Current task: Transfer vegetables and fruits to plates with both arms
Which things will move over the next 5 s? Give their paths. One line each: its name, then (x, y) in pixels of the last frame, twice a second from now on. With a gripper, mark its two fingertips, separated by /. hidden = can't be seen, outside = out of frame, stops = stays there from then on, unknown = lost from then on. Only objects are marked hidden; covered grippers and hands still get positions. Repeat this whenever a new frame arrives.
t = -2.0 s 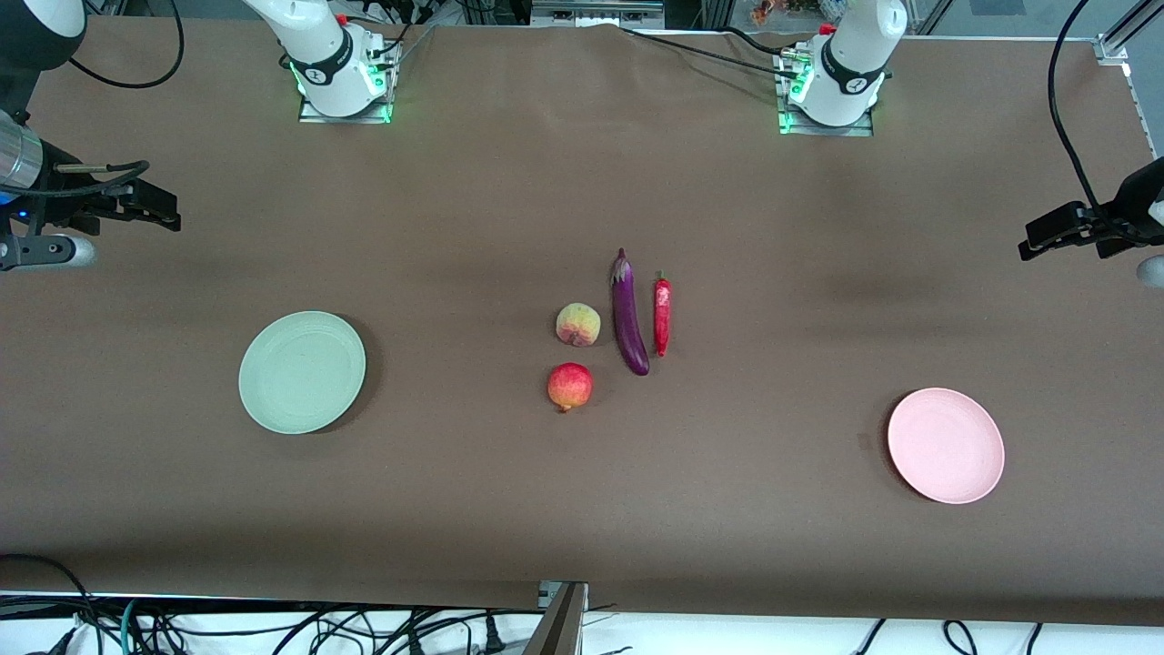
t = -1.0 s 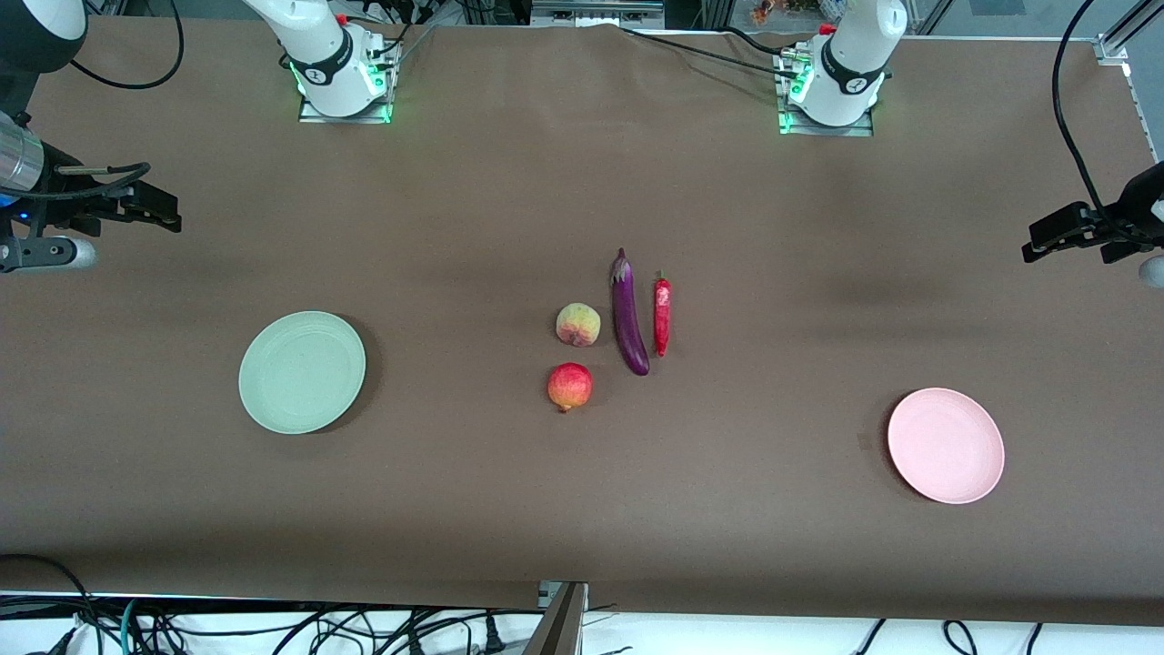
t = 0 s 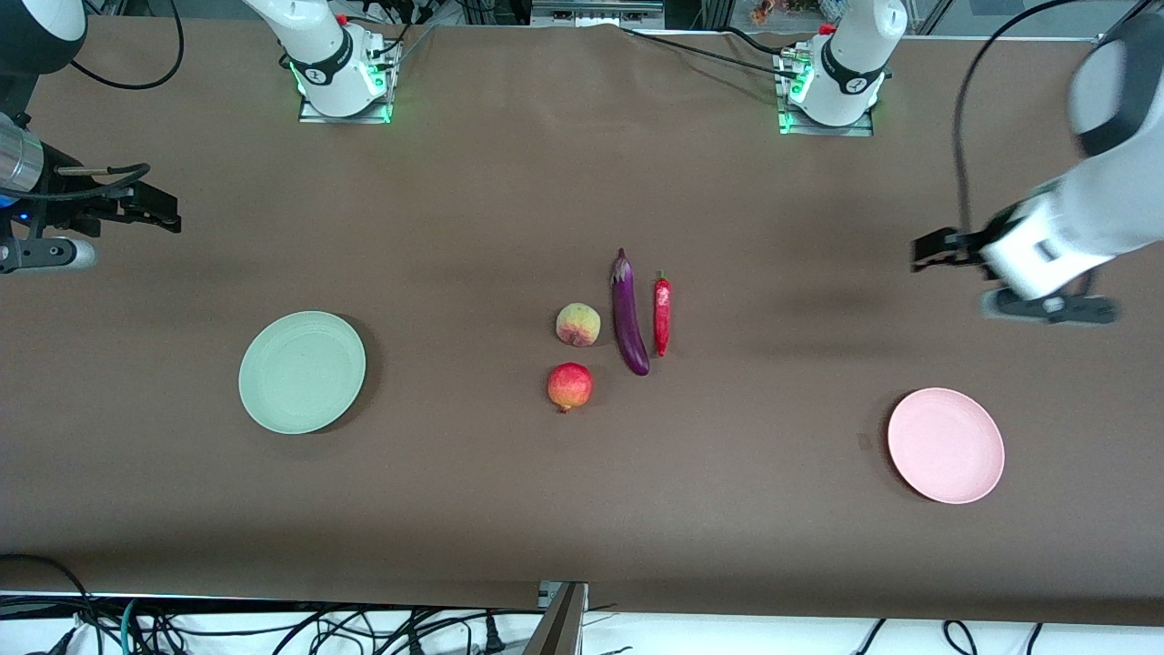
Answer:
red chili pepper: (662, 315) (662, 315) (662, 315) hidden hidden (813, 349) (928, 393) (985, 451) (958, 455) stops
yellow-pink peach: (578, 324) (578, 324) (578, 324) (578, 324) (578, 324) (578, 324) (578, 324) (578, 324) (578, 324) (545, 331) (473, 347)
robot's left gripper: (921, 264)/(988, 271) (747, 295)/(803, 303) (661, 312)/(708, 320) (645, 306)/(683, 312) (668, 304)/(680, 305) (747, 327)/(762, 327) (929, 378)/(943, 378) (970, 449)/(984, 449) (949, 456)/(980, 457) (994, 434)/(1053, 437) (980, 334)/(1044, 335)
robot's right gripper: (101, 231)/(175, 227) (120, 242)/(190, 237) (189, 270)/(254, 261) (314, 293)/(375, 292) (391, 322)/(445, 325) (466, 330)/(517, 336) (536, 326)/(583, 333) (550, 327)/(597, 333) (551, 328)/(596, 333) (558, 331)/(597, 335) (485, 345)/(529, 347)

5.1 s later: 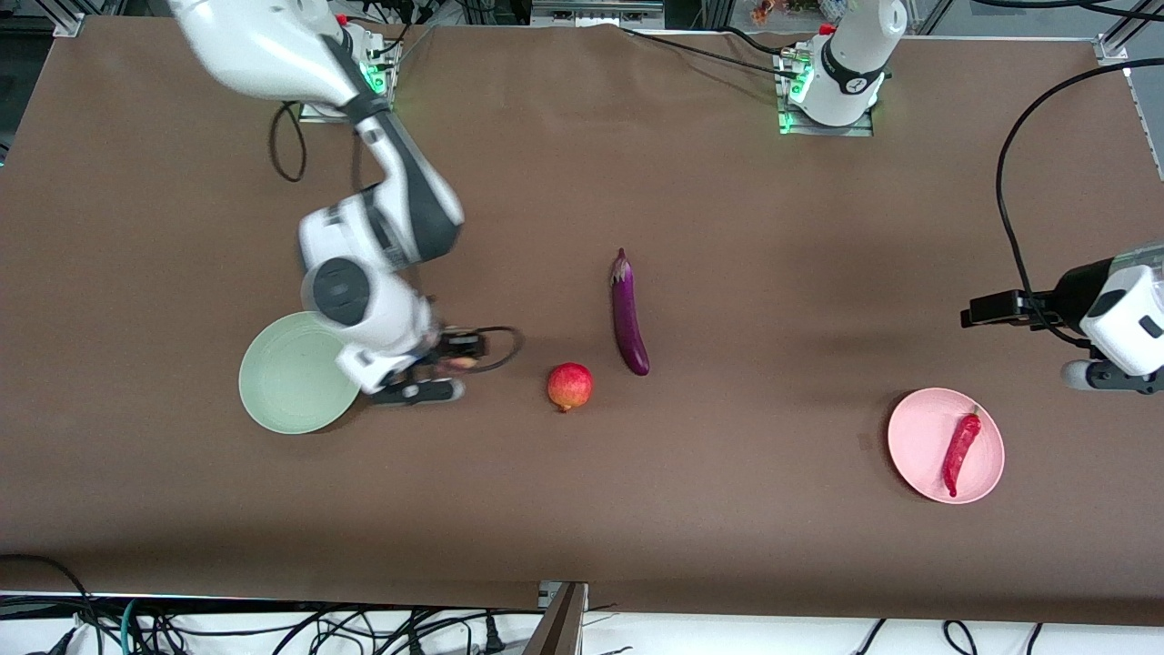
yellow-pink peach: (453, 351) (329, 376) (278, 378) (270, 371) (271, 369) (271, 369) hidden (271, 369) stops
purple eggplant: (628, 315) (628, 315) (628, 315) (628, 315) (628, 315) (628, 315) (668, 306) (799, 286) (929, 344) (942, 400) (937, 418)
robot's left gripper: (965, 320)/(1029, 322) (925, 313)/(985, 316) (849, 298)/(910, 300) (674, 314)/(730, 312) (604, 325)/(652, 321) (613, 322)/(641, 321) (657, 326)/(676, 324) (785, 307)/(807, 307) (931, 360)/(953, 364) (929, 419)/(949, 425) (929, 425)/(956, 434)
robot's right gripper: (431, 357)/(476, 355) (304, 386)/(349, 376) (254, 387)/(298, 378) (246, 382)/(287, 373) (250, 380)/(292, 371) (238, 404)/(288, 392) (313, 419)/(366, 406) (423, 406)/(475, 405) (517, 390)/(567, 391) (541, 390)/(589, 388) (546, 393)/(592, 390)

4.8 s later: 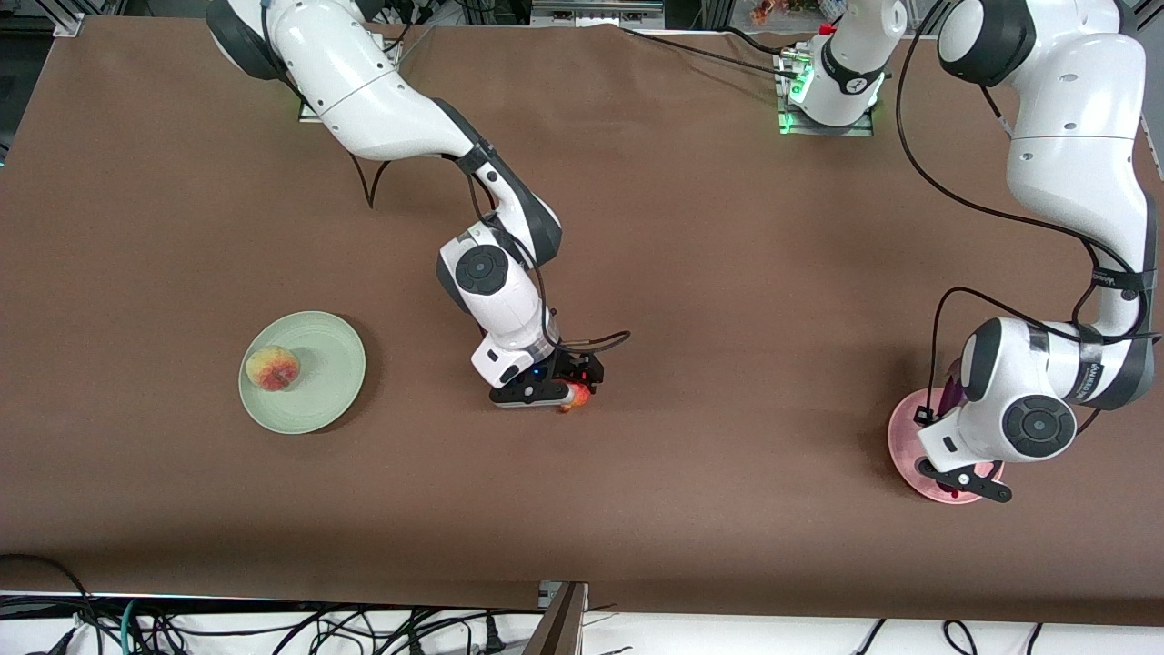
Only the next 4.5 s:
red pomegranate: (569, 386) (569, 386) (560, 387) (481, 382) (395, 369) (328, 361) (321, 371) stops
robot's left gripper: (935, 425)/(955, 432) (925, 426)/(979, 444) (946, 385)/(1010, 396) (939, 321)/(1003, 320) (902, 327)/(963, 325) (964, 286)/(1028, 278) (971, 274)/(1037, 268) (979, 229)/(1050, 224) (996, 233)/(1068, 227) (1003, 236)/(1075, 229)
robot's right gripper: (543, 393)/(590, 390) (547, 394)/(593, 390) (544, 399)/(584, 396) (440, 385)/(485, 380) (326, 380)/(370, 366) (299, 377)/(340, 362) (304, 389)/(343, 375) (280, 406)/(332, 388) (224, 370)/(287, 349) (135, 293)/(211, 273)

